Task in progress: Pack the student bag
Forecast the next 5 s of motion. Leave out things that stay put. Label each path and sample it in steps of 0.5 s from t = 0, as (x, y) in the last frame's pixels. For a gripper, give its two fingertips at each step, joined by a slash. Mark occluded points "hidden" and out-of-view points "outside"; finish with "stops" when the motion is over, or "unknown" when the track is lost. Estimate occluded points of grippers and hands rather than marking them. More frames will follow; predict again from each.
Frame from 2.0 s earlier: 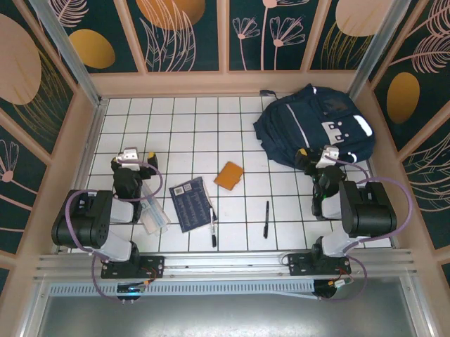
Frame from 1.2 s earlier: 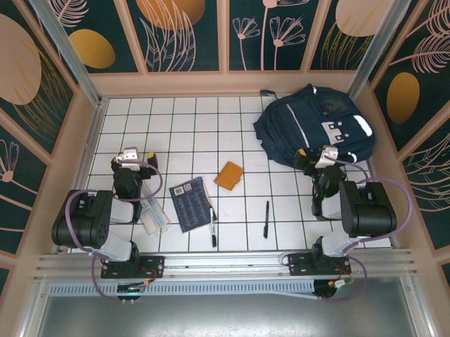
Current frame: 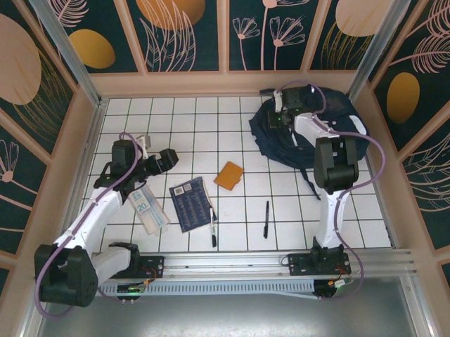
navy backpack: (309, 128) (288, 131) (287, 131) (288, 131) (288, 126) (283, 122) (281, 122) (278, 123) (274, 126) (269, 128) (265, 131)
robot's left gripper: (167, 167)/(182, 159) (208, 152)/(222, 145) (242, 146)/(260, 145) (270, 144)/(281, 166) (281, 146)/(281, 146) (276, 124)/(276, 124) (277, 123)/(277, 123) (277, 123)/(277, 123) (280, 117)/(280, 117) (278, 125)/(281, 129) (244, 164)/(252, 170)
robot's right gripper: (274, 119)/(274, 119) (269, 99)/(269, 99) (305, 140)/(310, 148) (327, 151)/(332, 165) (311, 163)/(315, 173) (292, 162)/(298, 168) (290, 155)/(294, 157) (291, 152)/(294, 154) (291, 153)/(291, 153) (270, 165)/(270, 165) (265, 168)/(265, 168)

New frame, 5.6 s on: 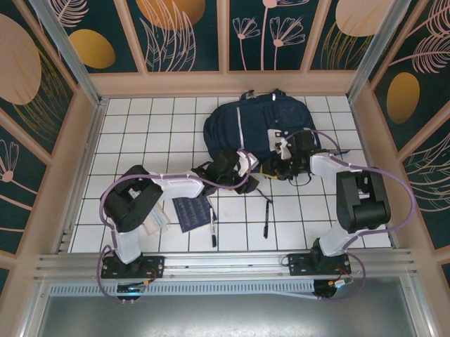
robot's left gripper: (255, 182)/(262, 189) (260, 179)/(267, 187) (251, 187)/(257, 194) (246, 183)/(254, 192) (246, 181)/(254, 193) (252, 174)/(260, 186) (252, 171)/(259, 183) (256, 166)/(264, 177) (262, 172)/(264, 176) (260, 168)/(266, 176) (262, 171)/(262, 171)
robot's right gripper: (262, 171)/(265, 176) (273, 162)/(278, 168) (274, 164)/(284, 166) (271, 169)/(279, 160) (273, 176)/(276, 171) (269, 162)/(269, 162) stops

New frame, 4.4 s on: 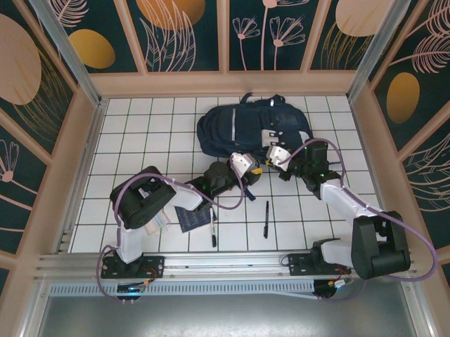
navy backpack: (254, 129) (254, 129) (254, 130) (254, 130) (255, 132) (256, 133) (258, 135) (259, 137) (261, 137) (266, 141) (274, 144)
robot's left gripper: (260, 168)/(266, 177) (262, 171)/(262, 171) (254, 171)/(259, 177) (259, 170)/(264, 178) (260, 174)/(260, 174) (253, 177)/(253, 177) (241, 178)/(241, 178) (241, 181)/(241, 181) (241, 180)/(241, 180) (229, 169)/(229, 169) (239, 176)/(239, 176)
robot's right gripper: (268, 160)/(268, 160) (268, 160)/(268, 160) (268, 162)/(268, 162) (267, 162)/(267, 162) (267, 163)/(267, 163) (270, 165)/(270, 165) (280, 167)/(280, 167) (261, 172)/(269, 160) (251, 170)/(251, 169) (263, 175)/(269, 166) (244, 173)/(249, 165)

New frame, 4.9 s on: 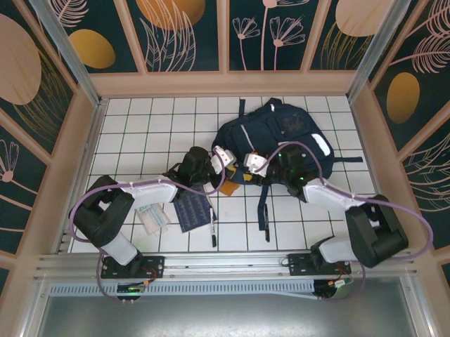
black pen: (266, 223) (269, 223) (276, 226) (279, 227) stops
robot's left gripper: (239, 176)/(239, 176) (224, 162)/(224, 162) (234, 172)/(234, 172) (225, 162)/(225, 162) (229, 163)/(229, 163) (233, 163)/(233, 163) (223, 150)/(223, 150) (222, 137)/(222, 137) (217, 127)/(223, 131) (244, 154)/(251, 163) (244, 163)/(254, 165)
robot's right gripper: (244, 173)/(252, 161) (254, 169)/(254, 169) (239, 175)/(247, 163) (247, 173)/(247, 173) (242, 169)/(250, 158) (237, 169)/(237, 169) (250, 170)/(250, 170) (259, 170)/(259, 170) (247, 161)/(268, 144) (291, 145)/(303, 162) (301, 161)/(307, 170)

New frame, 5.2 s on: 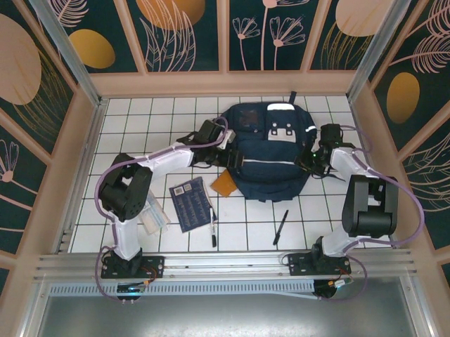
navy backpack: (269, 150) (257, 141) stops
orange wallet: (226, 183) (215, 186) stops
robot's left gripper: (236, 167)/(246, 167) (222, 144)/(233, 144) (221, 143)/(230, 153) (215, 141)/(227, 147) (192, 172)/(204, 168) (184, 209)/(194, 202) (189, 184)/(201, 178) (190, 179)/(203, 174) (175, 216)/(187, 207) (177, 215)/(188, 206) (179, 214)/(191, 205)
robot's right gripper: (299, 164)/(301, 167) (286, 144)/(286, 144) (286, 115)/(286, 115) (260, 151)/(269, 160) (217, 188)/(228, 194) (212, 203)/(222, 207) (242, 162)/(256, 174) (266, 160)/(273, 177) (218, 190)/(227, 195) (213, 209)/(220, 211) (210, 206)/(212, 206)

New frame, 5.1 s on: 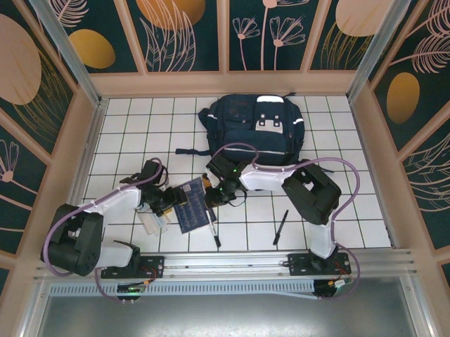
dark blue book: (192, 205) (196, 204) (201, 203) (202, 203) (199, 204) (196, 190) (192, 160) (204, 145) (234, 132) (285, 117) (330, 116)
orange wallet: (215, 186) (224, 187) (232, 188) (238, 189) stops
white pen with black cap: (213, 229) (210, 233) (206, 237) (204, 240) (203, 240) (218, 235) (226, 232) stops
robot's left gripper: (180, 214)/(192, 205) (193, 208)/(200, 202) (195, 203)/(202, 198) (188, 207)/(198, 201) (192, 209)/(201, 202) (198, 184)/(199, 184) (195, 150)/(196, 150) (202, 156)/(202, 157) (214, 155)/(216, 165) (237, 153)/(237, 170) (278, 154)/(276, 171)
robot's right gripper: (210, 206)/(211, 206) (206, 209)/(206, 209) (202, 206)/(207, 207) (215, 202)/(224, 205) (216, 205)/(217, 205) (209, 200)/(213, 202) (213, 166)/(224, 170) (245, 118)/(247, 140) (220, 147)/(220, 149) (295, 113)/(296, 115) (333, 130)/(334, 132)

